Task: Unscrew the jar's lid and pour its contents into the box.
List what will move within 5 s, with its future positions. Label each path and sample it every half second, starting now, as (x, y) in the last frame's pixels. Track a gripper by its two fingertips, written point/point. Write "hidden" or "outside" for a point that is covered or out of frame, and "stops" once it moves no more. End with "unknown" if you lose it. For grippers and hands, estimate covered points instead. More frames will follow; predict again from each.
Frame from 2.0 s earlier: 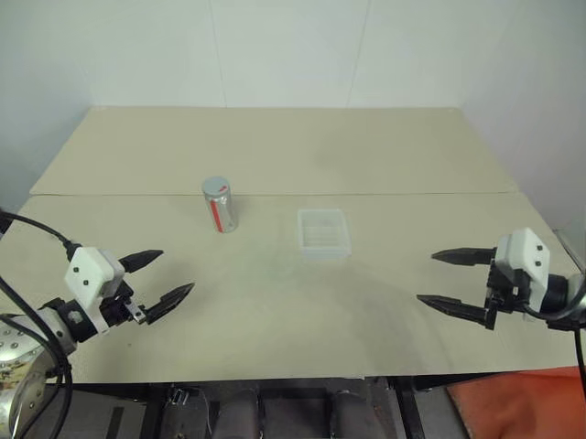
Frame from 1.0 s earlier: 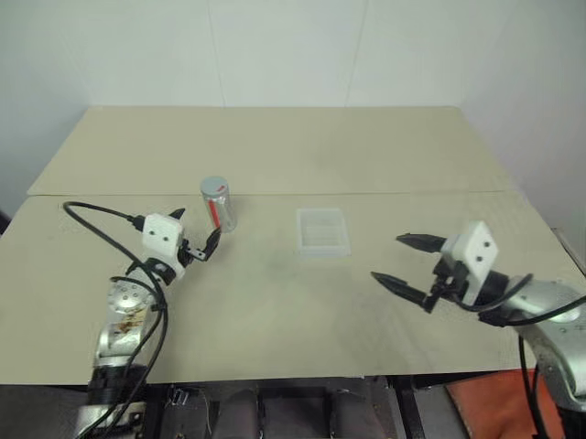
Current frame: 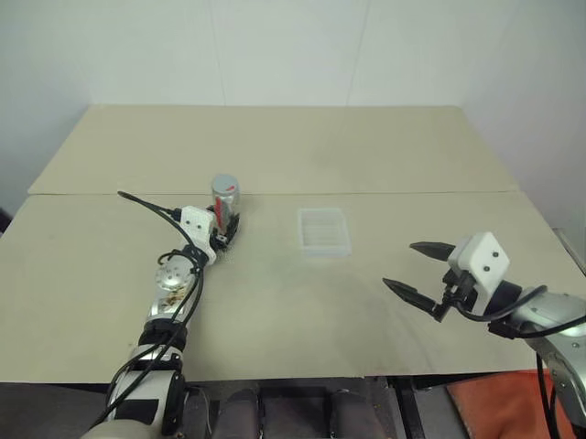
silver jar with red stripe: (226, 206) (223, 196) (265, 201) (288, 225) (296, 224) (298, 225) (297, 229) (296, 245) (305, 261) (309, 265) (311, 262)
gray lid with red mark: (225, 184) (220, 174) (261, 177) (287, 200) (296, 199) (299, 200) (297, 204) (295, 222) (301, 239) (307, 244) (310, 241)
left gripper: (213, 206)/(239, 213) (211, 199)/(234, 202) (253, 203)/(276, 211) (277, 223)/(295, 236) (284, 221)/(302, 235) (287, 220)/(305, 236) (286, 224)/(304, 240) (286, 242)/(303, 261) (295, 255)/(312, 279) (298, 260)/(313, 284) (301, 256)/(317, 281)
right gripper: (409, 245)/(383, 279) (410, 245)/(384, 279) (385, 203)/(353, 239) (334, 190)/(298, 219) (318, 181)/(281, 205) (309, 185)/(277, 207) (304, 190)/(278, 211) (298, 205)/(279, 234) (296, 220)/(288, 255) (298, 227)/(299, 263) (303, 215)/(300, 262)

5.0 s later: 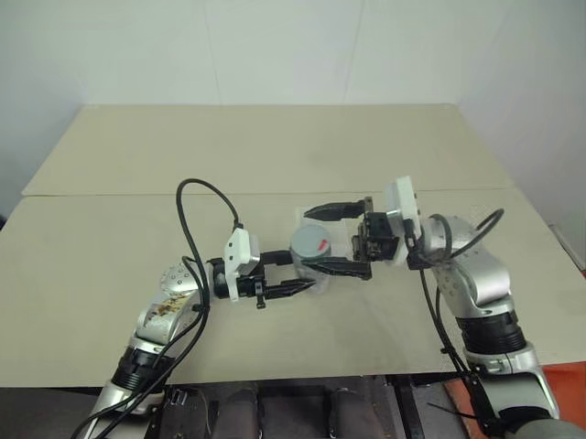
silver jar with red stripe: (311, 262) (306, 250) (303, 243) (304, 242) (306, 243) (304, 243) (305, 242) (306, 241) (306, 246) (315, 264) (318, 267)
gray lid with red mark: (310, 241) (306, 229) (303, 221) (305, 220) (307, 220) (305, 221) (305, 220) (306, 219) (306, 224) (317, 244) (321, 246)
left gripper: (301, 256)/(317, 281) (296, 245)/(312, 266) (293, 239)/(310, 258) (293, 237)/(310, 257) (295, 238)/(312, 257) (294, 239)/(310, 257) (295, 239)/(311, 256) (296, 237)/(312, 254) (296, 241)/(313, 260) (304, 260)/(319, 282) (307, 260)/(322, 284)
right gripper: (303, 215)/(300, 262) (314, 202)/(292, 239) (317, 197)/(286, 229) (314, 198)/(282, 229) (316, 196)/(284, 227) (320, 194)/(288, 225) (316, 198)/(287, 226) (311, 203)/(287, 226) (310, 208)/(287, 232) (313, 226)/(303, 260) (313, 228)/(312, 264)

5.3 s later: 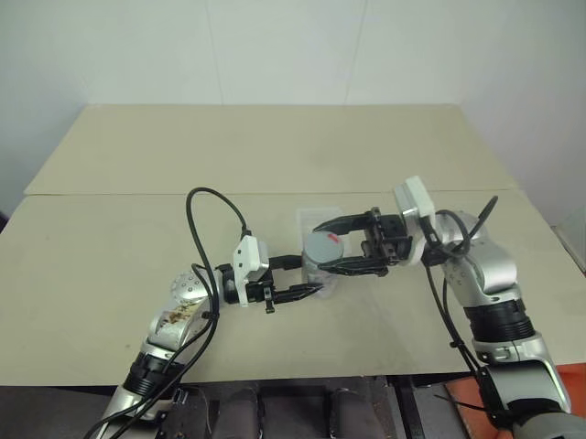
silver jar with red stripe: (320, 268) (318, 260) (316, 255) stops
gray lid with red mark: (323, 248) (319, 240) (316, 235) stops
left gripper: (309, 261)/(324, 285) (307, 254)/(322, 276) (305, 249)/(321, 270) stops
right gripper: (313, 230)/(318, 266) (322, 215)/(319, 264) (325, 207)/(310, 254) (322, 207)/(304, 254) (318, 204)/(299, 250) (324, 204)/(305, 249) (342, 208)/(322, 252) (346, 212)/(326, 259) (324, 207)/(303, 252) (316, 203)/(295, 246) (335, 209)/(314, 251)

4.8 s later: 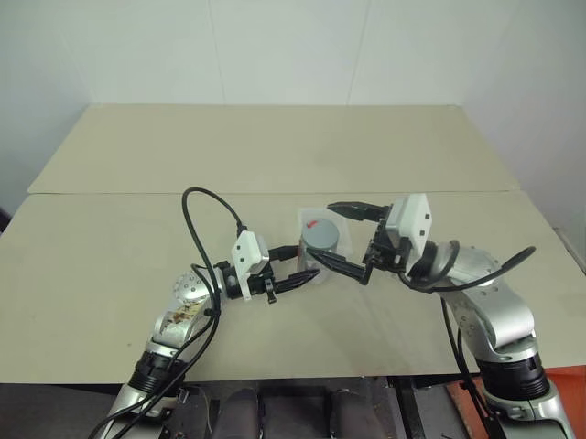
gray lid with red mark: (320, 234) (319, 235) (319, 235) (320, 234) (320, 234) (320, 234) (320, 235) (321, 236) (323, 238) (329, 239) (346, 210)
right gripper: (327, 206)/(306, 249) (346, 213)/(325, 253) (347, 219)/(327, 263) (315, 200)/(293, 242) (317, 206)/(296, 247) (322, 209)/(302, 250) (320, 217)/(305, 250) (318, 218)/(309, 250) (317, 219)/(314, 253) (319, 221)/(323, 257) (337, 191)/(341, 228)

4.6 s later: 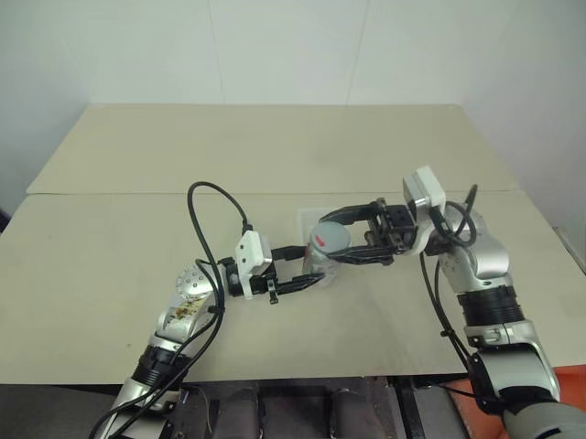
silver jar with red stripe: (323, 259) (319, 260) (316, 256) (313, 250) (299, 240) (290, 223) (290, 205) (289, 187) (315, 178) (325, 183) (302, 188)
gray lid with red mark: (330, 238) (350, 203) (388, 206) (411, 265) (409, 289) (410, 290) (412, 290) stops
left gripper: (312, 251)/(325, 274) (308, 255)/(322, 277) (305, 253)/(319, 274) (302, 248)/(316, 268) (288, 239)/(302, 258) (279, 221)/(291, 235) (279, 201)/(288, 205) (279, 181)/(285, 175) (311, 170)/(318, 165) (327, 176)/(333, 173) (302, 185)/(313, 184)
right gripper: (319, 220)/(326, 256) (341, 184)/(344, 221) (387, 189)/(376, 218) (418, 254)/(395, 267) (424, 273)/(394, 288) (428, 266)/(395, 287) (429, 260)/(396, 283) (429, 255)/(396, 280) (431, 253)/(396, 278) (431, 250)/(396, 275) (427, 247)/(393, 272)

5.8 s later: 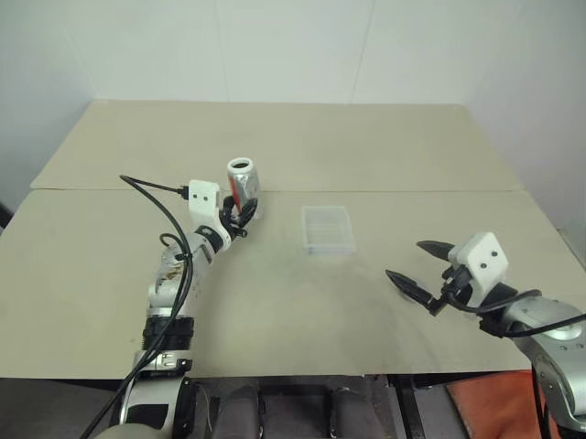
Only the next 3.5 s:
silver jar with red stripe: (244, 188) (238, 213) (236, 225) stops
left gripper: (233, 195)/(257, 198) (225, 218)/(249, 222) (223, 229)/(251, 234) (221, 234)/(252, 244) (205, 249)/(230, 272) (184, 263)/(198, 302) (184, 275)/(199, 313) (161, 285)/(179, 321)
right gripper: (416, 243)/(385, 270) (410, 248)/(381, 274) (410, 247)/(381, 274) (411, 247)/(382, 274) (443, 267)/(417, 301) (494, 301)/(475, 348) (491, 280)/(470, 325) (460, 279)/(440, 322)

